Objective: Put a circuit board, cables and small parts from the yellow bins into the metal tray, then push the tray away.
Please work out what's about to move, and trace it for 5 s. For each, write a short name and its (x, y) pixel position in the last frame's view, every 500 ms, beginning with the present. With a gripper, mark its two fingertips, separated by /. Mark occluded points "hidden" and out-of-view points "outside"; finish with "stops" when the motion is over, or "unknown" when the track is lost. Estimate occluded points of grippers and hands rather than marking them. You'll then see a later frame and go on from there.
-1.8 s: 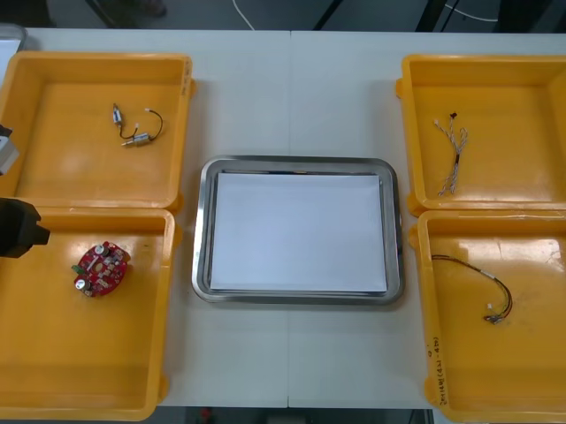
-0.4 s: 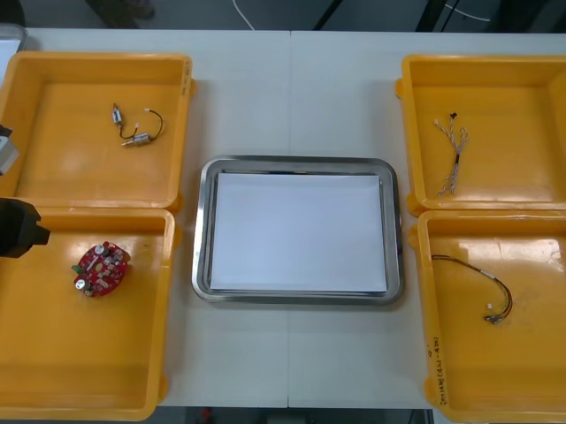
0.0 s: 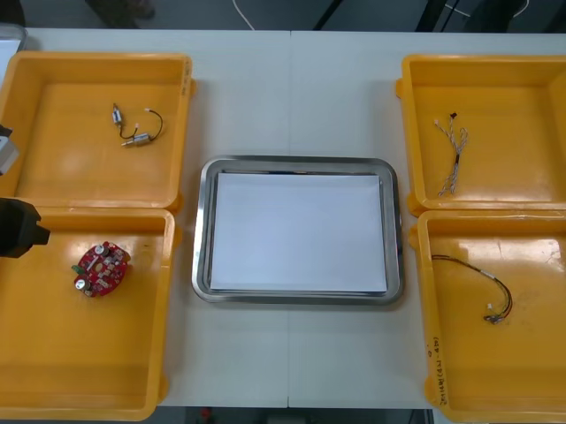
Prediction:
robot's left gripper: (44, 239)/(9, 236) (44, 239)/(9, 236) (44, 239)/(9, 236) (44, 239)/(9, 236) (44, 239)/(9, 236) (44, 239)/(9, 236) (44, 244)/(9, 241) (45, 254)/(12, 253) (51, 261)/(20, 257) (61, 272)/(34, 269) (85, 281)/(62, 276)
robot's right gripper: outside outside outside outside outside outside outside outside (553, 288)/outside (530, 271)/(561, 263) (511, 265)/(537, 250)

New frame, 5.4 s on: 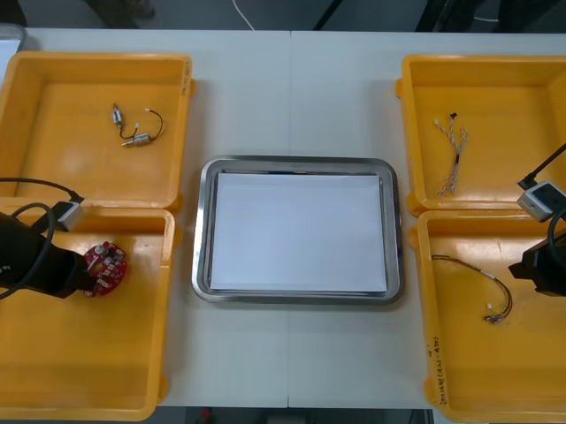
red round circuit board: (102, 269) (102, 269) (101, 267) (99, 256) (96, 239) (94, 222) (137, 228) (180, 235) (218, 241) (231, 246) (244, 251)
multicoloured cable: (486, 283) (486, 283) (486, 283) (486, 283) (486, 283) (486, 283) (490, 281) (493, 279) (499, 273) (520, 251) (540, 230)
robot's left gripper: (93, 287)/(70, 281) (98, 289)/(76, 283) (90, 287)/(83, 285) (93, 289)/(87, 288) (75, 282)/(68, 280) (78, 245)/(71, 242) (128, 231)/(120, 229) (178, 241)/(169, 239) (210, 262)/(201, 259) (244, 265)/(236, 263) (243, 275)/(235, 272)
robot's right gripper: (511, 270)/(535, 256) (497, 273)/(519, 257) (490, 277)/(511, 262) (481, 285)/(502, 270) (477, 287)/(497, 272) (478, 286)/(498, 272) (479, 285)/(499, 272) (492, 278)/(492, 278) (519, 279)/(520, 278) (562, 286)/(562, 285) outside

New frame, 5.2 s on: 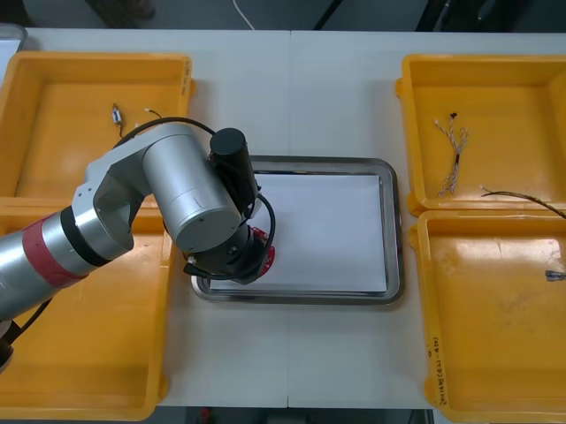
multicoloured cable: (548, 221) (559, 205) (545, 220) (511, 218) (477, 217) (432, 212) (382, 215) (359, 226) (346, 242) (339, 245) (337, 242)
robot's left gripper: (241, 273)/(233, 270) (249, 275)/(223, 266) (239, 262)/(210, 254) (220, 212)/(189, 209) (190, 167)/(159, 171) (153, 151)/(122, 158) (125, 148)/(95, 158) (126, 124)/(97, 129) (124, 110)/(98, 117) (120, 103)/(95, 110) (119, 107)/(95, 116)
robot's right gripper: outside outside outside (553, 229)/(553, 228) (501, 216)/(502, 216) (445, 200)/(445, 199) (390, 205)/(390, 204) (375, 217)/(375, 217) (364, 234)/(364, 234) (352, 237)/(352, 237) (344, 236)/(344, 236)

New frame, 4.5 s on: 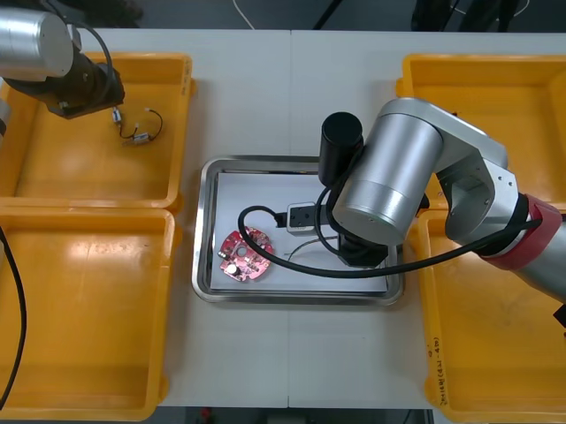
small silver motor with wire: (120, 120) (120, 121) (120, 121) (119, 122) (116, 120) (111, 118) (145, 131) (189, 148) (216, 179) (230, 198) (238, 208)
robot's left gripper: (120, 103)/(95, 110) (119, 107)/(95, 116) (128, 117)/(105, 126) (124, 119)/(116, 121) (121, 121)/(114, 123) (117, 116)/(108, 118) (126, 116)/(116, 117) (199, 137)/(189, 135) (229, 178)/(219, 175) (241, 194)/(232, 192) (246, 205)/(236, 202)
robot's right gripper: (352, 237)/(352, 237) (344, 236)/(344, 236) (346, 242)/(347, 234) (347, 252)/(348, 224) (361, 254)/(362, 225) (357, 211)/(363, 179) (431, 167)/(447, 138) (501, 155)/(526, 132) (539, 147)/outside (519, 134)/(553, 123) (486, 128)/(518, 127)

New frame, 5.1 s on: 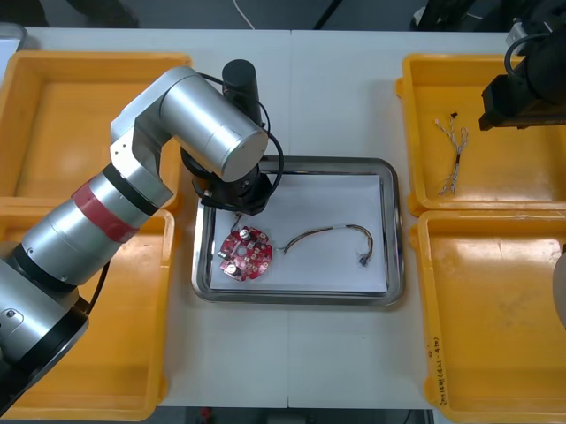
twisted black and white cable: (455, 153) (455, 153) (455, 153) (455, 153) (455, 153) (455, 153) (455, 153) (455, 153) (455, 153) (462, 154) (483, 139)
robot's left gripper: (251, 207)/(232, 201) (257, 208)/(231, 202) (245, 187)/(215, 182) (199, 159)/(169, 156) (161, 137)/(130, 135) (156, 139)/(131, 130) (146, 150)/(129, 134) (140, 139)/(121, 126) (152, 146)/(137, 129) (153, 148)/(142, 136) (149, 146)/(145, 140)
robot's right gripper: (482, 129)/(514, 129) (467, 150)/(498, 156) (463, 155)/(492, 163) (459, 146)/(487, 154) (453, 147)/(480, 154) (450, 149)/(476, 157) (446, 161)/(470, 170) (441, 168)/(465, 177) (451, 173)/(451, 173) (459, 172)/(460, 172) (487, 144)/(488, 144)

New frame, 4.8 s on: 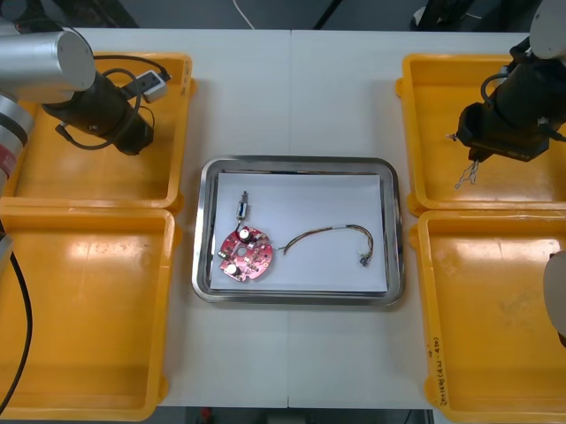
small silver motor with wire: (140, 135) (129, 135) (119, 129) (109, 125) (103, 131) (99, 131) stops
twisted black and white cable: (471, 150) (501, 123) (474, 131) (441, 145) (386, 175) (355, 190) (347, 201) (333, 199) (327, 193) stops
robot's left gripper: (150, 144)/(145, 138) (140, 147)/(135, 142) (124, 132)/(119, 126) (124, 127)/(116, 123) (122, 133)/(113, 128) (113, 133)/(104, 129) (108, 130)/(99, 126) (109, 130)/(100, 126) stops
robot's right gripper: (473, 161)/(473, 161) (504, 134)/(505, 134) (489, 135)/(490, 135) (450, 158)/(450, 158) (398, 175)/(398, 174) (365, 194)/(365, 193) (360, 202)/(360, 201) (341, 200)/(341, 199) (341, 195)/(341, 194) (345, 193)/(345, 192) (346, 204)/(352, 179)

